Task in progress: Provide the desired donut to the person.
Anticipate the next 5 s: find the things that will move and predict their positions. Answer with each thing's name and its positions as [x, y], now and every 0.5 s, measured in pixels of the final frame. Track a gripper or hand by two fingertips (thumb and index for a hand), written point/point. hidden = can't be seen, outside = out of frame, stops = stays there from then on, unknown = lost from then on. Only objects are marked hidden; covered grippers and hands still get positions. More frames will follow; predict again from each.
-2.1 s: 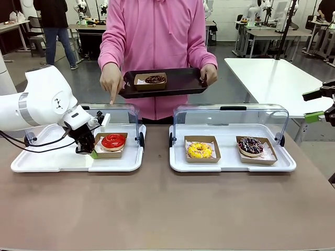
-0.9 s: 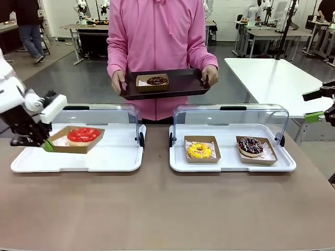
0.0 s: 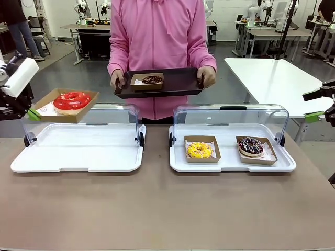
red glazed donut in cardboard box: [65, 106] [62, 101] [62, 101] [62, 101] [62, 101] [62, 101] [62, 101] [62, 101] [62, 101] [71, 93] [113, 65]
black serving tray: [159, 83] [160, 83] [160, 83] [160, 83] [156, 90] [155, 97] stops
chocolate donut in cardboard box: [147, 82] [148, 82] [148, 81] [147, 81] [142, 88] [140, 94] stops
hand on the left: [123, 85]/[116, 90] [124, 85]/[117, 90] [123, 83]/[116, 89] [122, 81]/[115, 87] [111, 84]/[107, 91] [106, 90]/[102, 97] [105, 92]/[102, 98] [105, 92]/[102, 98] [106, 93]/[100, 98] stops
hand on the right: [198, 80]/[204, 86] [199, 81]/[205, 87] [198, 80]/[205, 87] [198, 79]/[205, 87] [200, 87]/[206, 93] [203, 95]/[210, 99] stops
robot's left gripper: [38, 120]/[38, 119] [35, 115]/[35, 115] [35, 115]/[35, 115] [35, 115]/[35, 115] [35, 115]/[35, 115] [35, 115]/[35, 115] [35, 115]/[35, 115] [35, 115]/[35, 115] [35, 115]/[35, 115] [37, 112]/[37, 111] [92, 69]/[92, 69]

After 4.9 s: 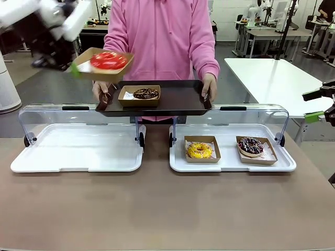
red glazed donut in cardboard box: [102, 64] [158, 68] [188, 73] [183, 83] [181, 92] [180, 94] stops
robot's left gripper: [78, 75]/[78, 75] [141, 74]/[142, 74] [175, 80]/[175, 80] [171, 89]/[171, 88] [168, 98]/[168, 97] [166, 105]/[170, 94] [167, 99]/[170, 89] [164, 102]/[168, 90] stops

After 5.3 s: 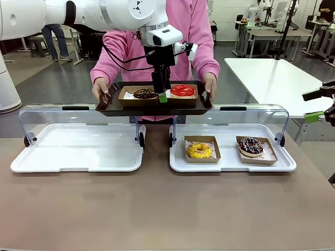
red glazed donut in cardboard box: [180, 94] [178, 92] [177, 86] [183, 83] [209, 73] [228, 69] [244, 79] [260, 86] [272, 87] stops
black serving tray: [155, 98] [155, 96] [155, 90] [166, 86] [203, 78] [231, 77] [252, 87] [268, 95] [280, 95] stops
chocolate donut in cardboard box: [140, 96] [140, 94] [142, 88] [155, 84] [200, 78] [232, 77] [254, 88] [272, 96] [286, 96] stops
hand on the left: [106, 93]/[98, 100] [108, 91]/[100, 98] [116, 86]/[107, 92] [134, 82]/[125, 90] [190, 82]/[186, 89] [233, 83]/[231, 89] [258, 93]/[256, 98] [275, 98]/[272, 104] [291, 100]/[288, 107] [245, 109]/[243, 114] [184, 118]/[182, 122]
hand on the right: [208, 92]/[211, 99] [207, 87]/[210, 98] [202, 79]/[206, 93] [200, 77]/[206, 87] [216, 65]/[220, 71] [229, 61]/[228, 65] [241, 69]/[238, 72] [256, 73]/[251, 76] [268, 70]/[264, 76] [248, 81]/[247, 86] [220, 96]/[222, 99]
robot's left gripper: [165, 102]/[169, 90] [147, 93]/[151, 84] [126, 98]/[130, 89] [80, 108]/[86, 95] [46, 113]/[52, 98] [35, 115]/[40, 100] [30, 115]/[31, 102] [29, 111]/[28, 99] [26, 108]/[25, 96] stops

